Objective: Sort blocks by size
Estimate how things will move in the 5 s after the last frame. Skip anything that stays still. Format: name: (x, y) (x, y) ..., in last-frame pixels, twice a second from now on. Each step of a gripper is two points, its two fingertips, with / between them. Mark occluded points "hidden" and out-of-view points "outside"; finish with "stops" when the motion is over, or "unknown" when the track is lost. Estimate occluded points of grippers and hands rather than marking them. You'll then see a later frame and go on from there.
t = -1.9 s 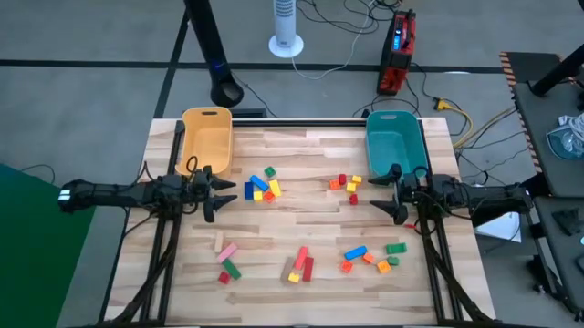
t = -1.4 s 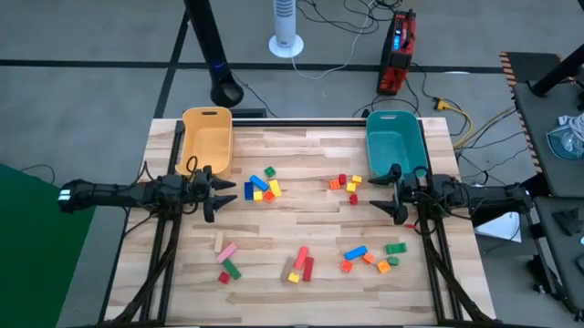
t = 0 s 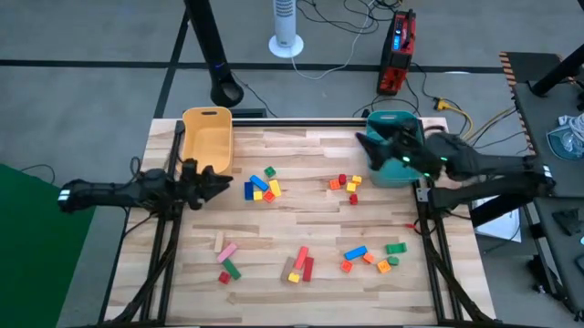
small red cube: (342, 179) (342, 179) (342, 179) (342, 179) (342, 179) (342, 179) (342, 179) (342, 179) (341, 181) (340, 182) (351, 169)
left gripper: (230, 186)/(232, 179) (221, 171)/(220, 163) (215, 164)/(213, 153) (221, 161)/(218, 149) (237, 169)/(234, 161) (241, 166)/(236, 159) (240, 159)/(235, 152) stops
right gripper: (356, 134)/(368, 121) (352, 152)/(346, 140) (339, 161)/(329, 150) (324, 163)/(313, 153) (336, 169)/(325, 159) (343, 169)/(332, 160) (346, 173)/(333, 167) (347, 177)/(335, 172) (346, 182)/(335, 177) (344, 184)/(336, 179) (356, 167)/(346, 162)

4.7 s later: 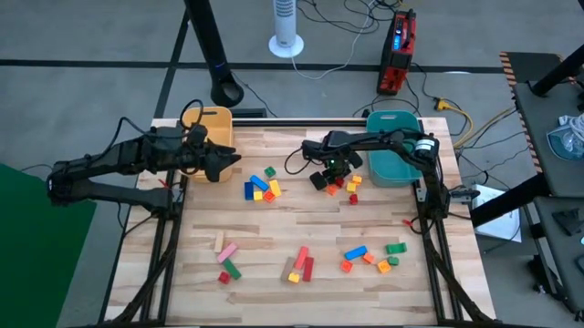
small red cube: (339, 182) (358, 160) (377, 138) hidden hidden hidden hidden hidden hidden hidden hidden
left gripper: (242, 157)/(236, 149) (242, 155)/(236, 148) (242, 154)/(236, 147) (242, 179)/(235, 166) (242, 204)/(234, 185) (225, 226)/(232, 213) (213, 231)/(229, 230) (212, 235)/(228, 234) (211, 239)/(227, 239) (212, 242)/(226, 243) (215, 243)/(225, 244)
right gripper: (344, 184)/(336, 179) (364, 155)/(353, 150) (383, 126)/(370, 120) (375, 136)/(362, 129) (367, 146)/(354, 138) (375, 147)/(362, 140) (383, 151)/(370, 144) (382, 153)/(369, 146) stops

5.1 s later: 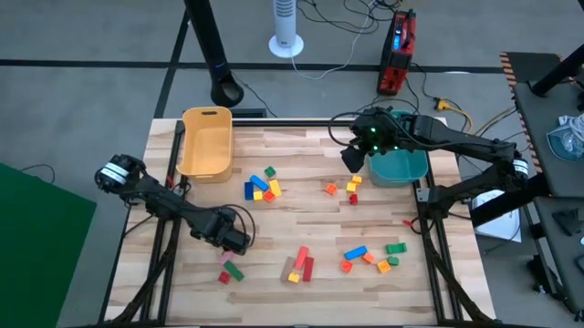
left gripper: (216, 243)/(224, 244) (217, 226)/(225, 228) (205, 149)/(213, 150) (201, 133)/(215, 135) (199, 149)/(214, 151) (201, 154)/(214, 150) (210, 152)/(224, 148) (218, 150)/(232, 146) (218, 150)/(232, 146) (218, 152)/(231, 148) (214, 183)/(228, 177)
right gripper: (379, 156)/(366, 149) (379, 156)/(366, 149) (372, 150)/(360, 143) (367, 149)/(354, 142) (339, 163)/(327, 154) (344, 177)/(332, 169) (340, 185)/(329, 177) (337, 191)/(326, 184) (339, 185)/(331, 180) (366, 152)/(359, 147) (381, 141)/(370, 135)

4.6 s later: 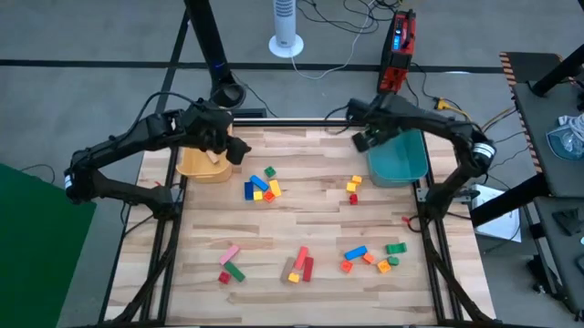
long pink block: (229, 254) (229, 254) (229, 254) (229, 254) (229, 254) hidden hidden hidden (203, 150) (202, 147) (201, 146)
left gripper: (217, 153)/(231, 149) (214, 191)/(227, 184) (215, 226)/(228, 217) (223, 249)/(236, 240) (223, 254)/(237, 252) (224, 252)/(233, 257) (224, 241)/(233, 247) (211, 159)/(219, 161) (199, 133)/(214, 135) (201, 128)/(217, 129) (204, 129)/(220, 129)
right gripper: (376, 142)/(369, 137) (382, 140)/(371, 134) (383, 143)/(370, 136) (378, 153)/(366, 145) (378, 156)/(365, 147) (376, 155)/(363, 147) (373, 154)/(360, 146) (368, 150)/(355, 142) (367, 149)/(354, 141) (351, 156)/(339, 147) (333, 164)/(322, 155)

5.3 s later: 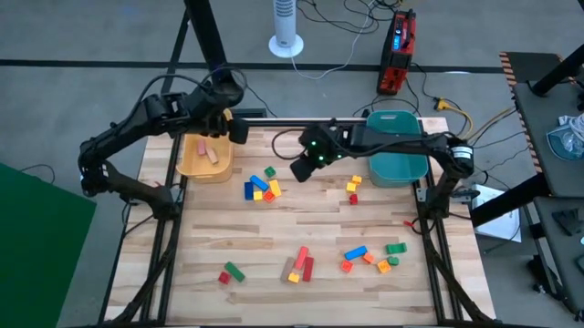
long yellow block: (275, 188) hidden hidden (275, 188) (275, 188) hidden hidden hidden hidden hidden (298, 182)
left gripper: (207, 136)/(223, 135) (198, 134)/(214, 134) (190, 131)/(206, 131) (187, 130)/(203, 129) (195, 138)/(211, 139) (195, 139)/(211, 140) (194, 140)/(210, 141) (195, 141)/(210, 142) (197, 138)/(213, 139) (202, 139)/(218, 141) (251, 169)/(265, 154)
right gripper: (321, 170)/(310, 161) (304, 182)/(294, 172) (299, 190)/(290, 180) (307, 190)/(297, 180) (297, 181)/(287, 171) (291, 190)/(281, 183) (302, 189)/(295, 184) (310, 181)/(302, 177) (305, 189)/(296, 184) (310, 182)/(303, 179) (303, 187)/(303, 177)

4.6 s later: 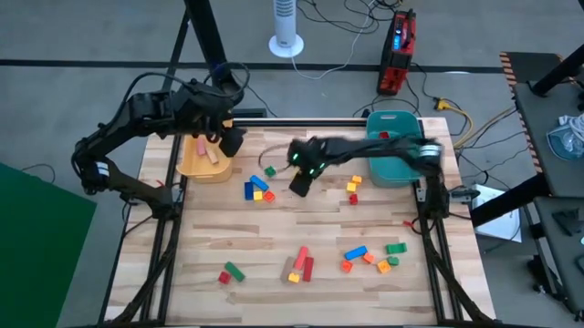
long yellow block: hidden (298, 182) (297, 185) (297, 188) (288, 180) (280, 172) hidden hidden hidden (198, 165) (198, 165)
left gripper: (203, 139)/(219, 141) (263, 177)/(276, 158) (279, 188)/(289, 167) (295, 199)/(302, 177) (284, 186)/(290, 172) (273, 173)/(277, 167) (236, 162)/(243, 156) (200, 153)/(211, 147) (190, 137)/(203, 134) (186, 120)/(201, 118) (182, 116)/(196, 114)
right gripper: (311, 180)/(304, 177) (301, 189)/(303, 178) (300, 190)/(300, 179) (298, 192)/(297, 181) (297, 185)/(294, 177) (296, 178)/(291, 173) (299, 161)/(295, 157) (303, 148)/(299, 145) (304, 151)/(296, 145) (305, 159)/(293, 149) (290, 166)/(279, 158)

